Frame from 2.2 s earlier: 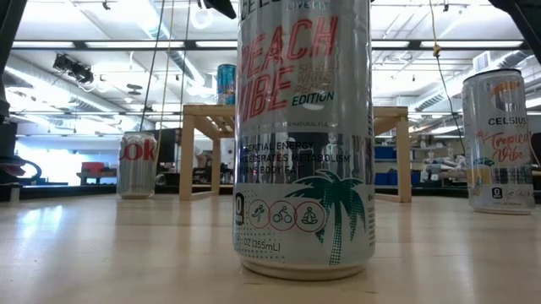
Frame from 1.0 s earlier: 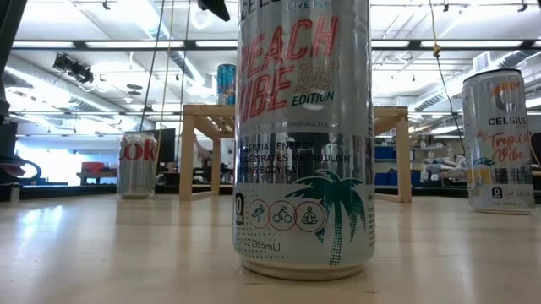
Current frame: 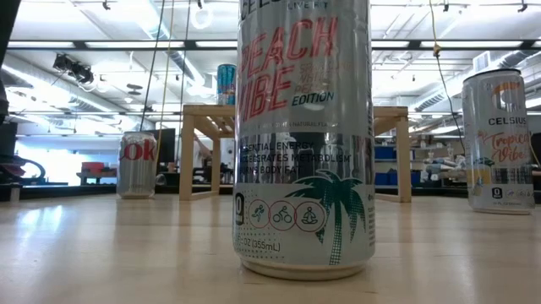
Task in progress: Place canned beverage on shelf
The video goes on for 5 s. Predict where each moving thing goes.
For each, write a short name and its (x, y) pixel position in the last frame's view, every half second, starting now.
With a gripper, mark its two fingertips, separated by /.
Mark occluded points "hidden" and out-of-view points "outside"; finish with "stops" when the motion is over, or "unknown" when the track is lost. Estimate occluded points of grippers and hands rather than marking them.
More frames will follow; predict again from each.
robot's left gripper: outside outside (180, 13)/outside (171, 61)/(169, 44) (176, 64)/(176, 48) (177, 65)/(176, 50) (177, 65)/(176, 50) (179, 68)/(179, 54) (159, 77)/(158, 64) (147, 88)/(151, 78) (135, 122)/(140, 113)

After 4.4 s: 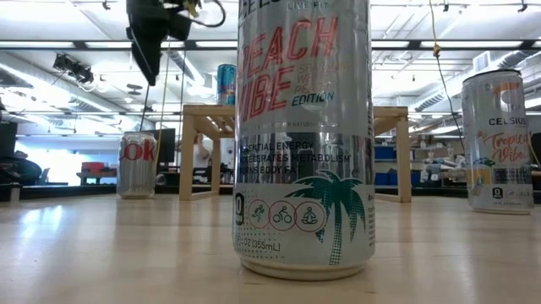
silver Diet Coke can: (136, 165) (137, 165) (139, 165) (139, 165) (139, 165) (136, 165) (131, 165) (129, 164) (128, 159) (127, 151) (127, 143)
robot's left gripper: (152, 84)/(154, 75) (137, 115)/(142, 108) (135, 135)/(141, 128) (138, 147)/(144, 140) (133, 148)/(137, 142) (134, 148)/(137, 142) (128, 146)/(129, 140) (127, 146)/(126, 139) (126, 146)/(126, 139) (125, 145)/(123, 138) (127, 126)/(122, 117)

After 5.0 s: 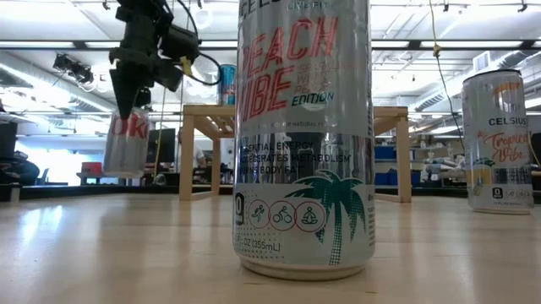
silver Diet Coke can: (127, 143) (130, 112) (133, 81) (157, 57) (186, 33) (205, 17) (210, 16) (209, 15) stops
robot's left gripper: (127, 126)/(122, 117) (120, 107)/(110, 95) (127, 78)/(110, 59) (159, 9)/outside (191, 2)/outside (198, 8)/outside (203, 9)/outside (203, 9)/outside (202, 9)/outside (203, 8)/outside (204, 7)/outside
robot's right gripper: outside outside outside outside outside outside/(220, 15) outside/(216, 24) outside/(215, 22) stops

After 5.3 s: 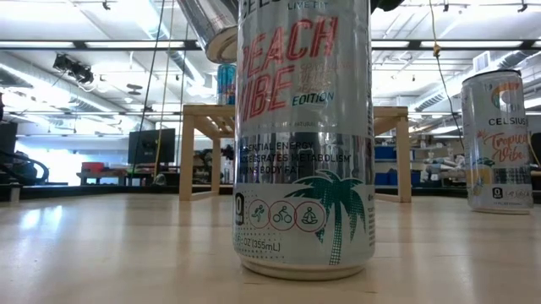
silver Diet Coke can: (208, 11) (208, 8) (208, 8) (210, 19) (230, 17) (260, 8) hidden hidden hidden hidden hidden
robot's left gripper: (204, 7)/outside (206, 6)/outside (204, 5)/outside (208, 7)/outside outside outside outside outside outside outside (199, 29)/outside
robot's right gripper: outside/(216, 19) outside/(216, 20) outside/(216, 22) outside/(219, 32) outside/(235, 24) outside/(260, 17) (263, 6)/(275, 26) (294, 8)/(305, 23) (310, 23)/(318, 39) (301, 53)/(310, 64) (297, 65)/(307, 76)

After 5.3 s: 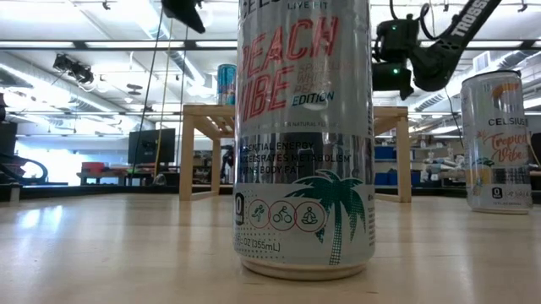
robot's left gripper: (201, 31)/(199, 1) (202, 30)/(200, 1) (201, 31)/(199, 1) (201, 31)/(199, 2) (201, 31)/(199, 2) (201, 31)/(199, 2) (201, 31)/(199, 2) (189, 33)/(186, 2) (167, 4)/outside outside (146, 17)/outside
robot's right gripper: (305, 74)/(315, 85) (304, 86)/(313, 97) (299, 89)/(309, 100) (298, 92)/(308, 105) (298, 86)/(307, 99) (299, 75)/(307, 88) (303, 62)/(310, 75) (318, 21)/(322, 37) outside outside outside

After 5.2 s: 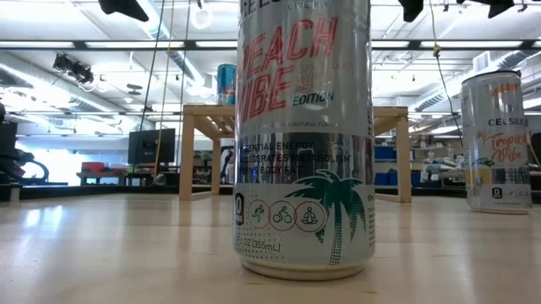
robot's left gripper: (147, 19)/outside (153, 14)/outside (153, 14)/outside (158, 10)/outside stops
robot's right gripper: outside outside outside outside outside/(440, 12) outside/(444, 30) (445, 25)/(453, 44) (443, 4)/(448, 23) outside outside outside

